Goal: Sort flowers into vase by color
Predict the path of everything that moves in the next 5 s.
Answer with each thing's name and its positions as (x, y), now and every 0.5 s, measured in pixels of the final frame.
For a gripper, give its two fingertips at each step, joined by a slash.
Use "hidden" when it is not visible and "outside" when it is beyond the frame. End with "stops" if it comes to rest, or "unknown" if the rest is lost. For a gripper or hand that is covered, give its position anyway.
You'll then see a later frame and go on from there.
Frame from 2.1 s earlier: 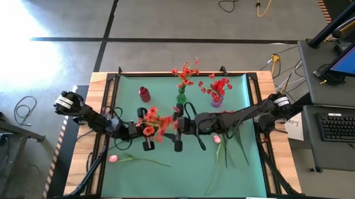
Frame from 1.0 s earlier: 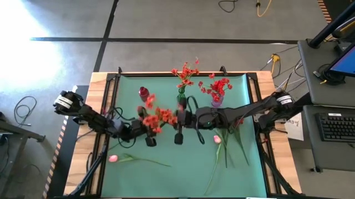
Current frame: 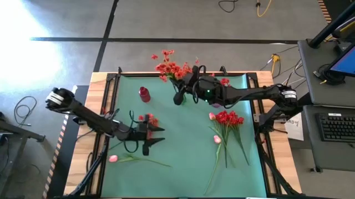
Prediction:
orange-red flower sprig: (171, 69) (176, 61) (177, 62) (177, 63) (177, 65) (176, 66) (176, 68) (176, 71) (177, 75) (177, 77) (176, 78)
robot's left gripper: (165, 131)/(165, 138) (154, 122)/(155, 128) (151, 116)/(153, 123) (150, 115)/(153, 122) (150, 115)/(153, 122) (150, 115)/(153, 121) (150, 115)/(153, 121) (150, 115)/(153, 121) (150, 115)/(153, 121) (150, 115)/(153, 121) (153, 115)/(156, 122)
robot's right gripper: (171, 78)/(171, 77) (177, 69)/(177, 69) (177, 70)/(177, 70) (177, 71)/(177, 71) (176, 74)/(179, 71) (176, 74)/(179, 72) (175, 76)/(180, 72) (175, 78)/(183, 72) (176, 82)/(186, 73) (179, 86)/(188, 76) (181, 85)/(190, 75)

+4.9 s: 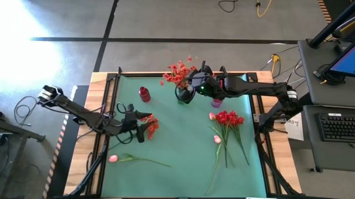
robot's left gripper: (152, 115)/(155, 121) (155, 117)/(158, 124) (161, 109)/(164, 115) (171, 97)/(177, 104) (174, 88)/(180, 94) (175, 85)/(181, 91) (177, 85)/(180, 87) (178, 86)/(178, 86) (178, 87)/(179, 87) (178, 88)/(179, 88) (178, 90)/(182, 94)
robot's right gripper: (181, 86)/(190, 75) (182, 90)/(190, 79) (190, 96)/(196, 83) (194, 100)/(199, 86) (196, 100)/(201, 86) stops

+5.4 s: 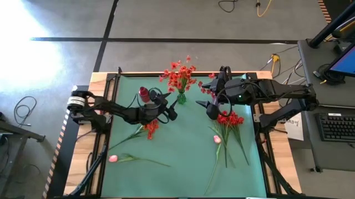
pink tulip: (216, 159) (216, 159) (216, 159) (216, 159) (216, 159) (216, 158) (215, 154) (206, 149) (190, 145) (173, 136) (161, 131)
robot's left gripper: (172, 93)/(178, 100) (166, 111)/(170, 119) (176, 139)/(177, 148) (198, 151)/(201, 161) (214, 159)/(218, 168) (215, 156)/(220, 164) (215, 157)/(216, 160) (201, 151)/(201, 151) (182, 151)/(182, 151) (175, 156)/(175, 156) (157, 128)/(157, 128)
robot's right gripper: (197, 101)/(202, 88) (208, 119)/(214, 108) (226, 158)/(229, 144) (234, 169)/(238, 154) (235, 169)/(237, 154) (237, 170)/(237, 154) (236, 170)/(237, 154) (237, 171)/(237, 155) (233, 170)/(232, 153) (214, 171)/(213, 153) (196, 152)/(198, 136)

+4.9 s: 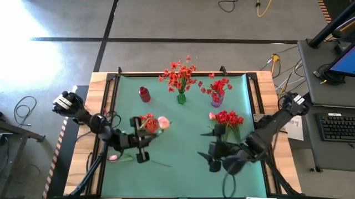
pink tulip: (159, 129) (172, 142) (187, 147) (191, 144) (189, 144) (185, 144) (180, 142) (156, 117) (145, 97) (139, 79) (134, 64)
robot's left gripper: (158, 134)/(158, 134) (165, 146)/(165, 146) (180, 153)/(180, 153) (181, 149)/(181, 149) (183, 146)/(183, 152) (185, 143)/(185, 152) (185, 146)/(185, 146) (168, 126)/(168, 126) (143, 83)/(143, 83) (142, 68)/(142, 68) (143, 69)/(143, 69)
robot's right gripper: (199, 152)/(201, 136) (185, 160)/(186, 143) (185, 162)/(183, 146) (183, 154)/(181, 144) (182, 150)/(182, 150) (180, 149)/(180, 149) (180, 150)/(180, 147) (187, 148)/(186, 137) stops

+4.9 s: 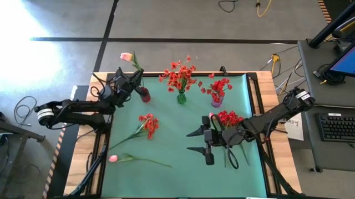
pink tulip: (134, 65) (133, 63) (133, 64) (132, 75) (131, 82) (132, 86) (137, 89) (141, 87) (125, 77) (123, 80) (123, 80)
robot's left gripper: (143, 69)/(143, 69) (140, 68)/(140, 68) (141, 69)/(141, 69) (142, 72)/(146, 75) (143, 79)/(149, 84) (142, 83)/(150, 89) (146, 93)/(152, 99) (138, 91)/(146, 95) (132, 91)/(141, 96) (133, 104)/(140, 110) (137, 126)/(143, 134)
robot's right gripper: (188, 147)/(187, 136) (188, 147)/(187, 136) (188, 147)/(187, 137) (188, 147)/(187, 137) (188, 147)/(188, 137) (188, 147)/(188, 137) (188, 147)/(188, 137) (188, 147)/(188, 137) (188, 147)/(188, 137) (190, 147)/(190, 137) (208, 150)/(210, 143)

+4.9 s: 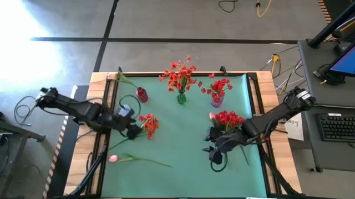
pink tulip: (135, 159) (135, 159) (135, 159) (135, 159) (135, 159) (143, 161) (155, 160) stops
robot's left gripper: (136, 122)/(143, 129) (140, 138)/(146, 147) (141, 144)/(147, 155) (137, 156)/(137, 168) (138, 156)/(138, 162) (149, 160)/(149, 161) (161, 158)/(161, 159) (164, 156)/(163, 161) (160, 150)/(159, 158) (162, 147)/(162, 156) (158, 138)/(159, 146)
robot's right gripper: (204, 150)/(206, 142) (221, 154)/(225, 146) (226, 156)/(230, 149) (222, 159)/(225, 152) (216, 162)/(219, 154) (210, 160)/(212, 151) (206, 159)/(207, 150) (198, 158)/(198, 149) (181, 158)/(181, 147) (173, 163)/(172, 153) (167, 166)/(167, 158)

